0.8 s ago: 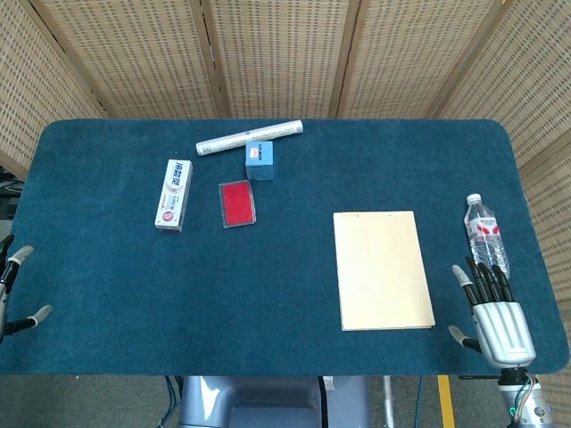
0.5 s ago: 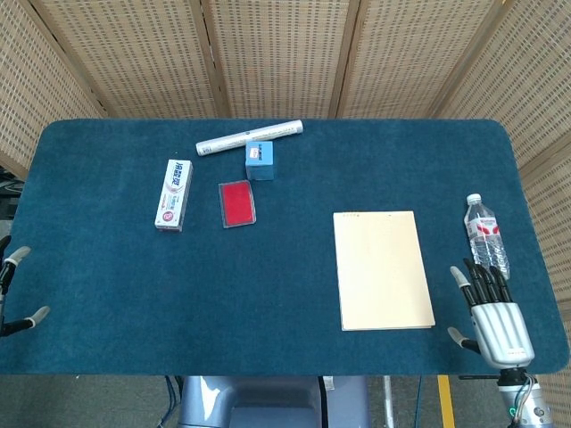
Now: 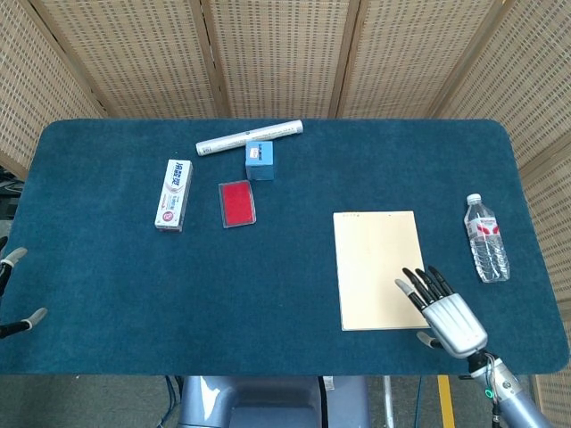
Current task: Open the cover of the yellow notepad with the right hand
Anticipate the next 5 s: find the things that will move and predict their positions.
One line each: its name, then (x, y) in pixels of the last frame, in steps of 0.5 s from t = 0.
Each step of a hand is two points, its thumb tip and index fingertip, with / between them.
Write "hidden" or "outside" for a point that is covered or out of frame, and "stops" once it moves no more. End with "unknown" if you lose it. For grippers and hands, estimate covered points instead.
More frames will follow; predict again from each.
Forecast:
yellow notepad: (381, 270) (381, 270) (381, 270) (381, 270) (380, 269) (378, 266) (369, 249) (362, 238) (360, 236) (361, 239) (365, 255)
right robot hand: (418, 333)/(396, 280) (401, 325)/(376, 287) (411, 329)/(386, 293) (409, 328)/(385, 293) (407, 326)/(383, 292) (405, 323)/(382, 289) (401, 295)/(382, 253) (393, 286)/(372, 247) (392, 283)/(379, 257) (393, 286)/(385, 266) (394, 304)/(386, 284)

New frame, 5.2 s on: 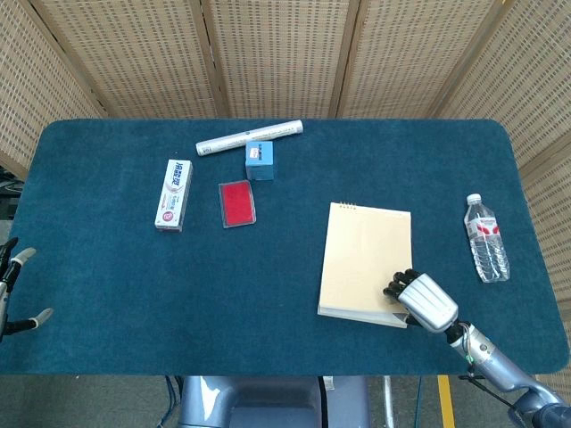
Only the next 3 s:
yellow notepad: (367, 265) (373, 293) (377, 315) (374, 310) (379, 292) (386, 271) (389, 259)
right robot hand: (394, 315)/(385, 295) (401, 347)/(389, 328) (407, 372)/(392, 355) (395, 308)/(395, 297) (410, 230)/(415, 215) (424, 204)/(436, 185) (441, 207)/(466, 158)

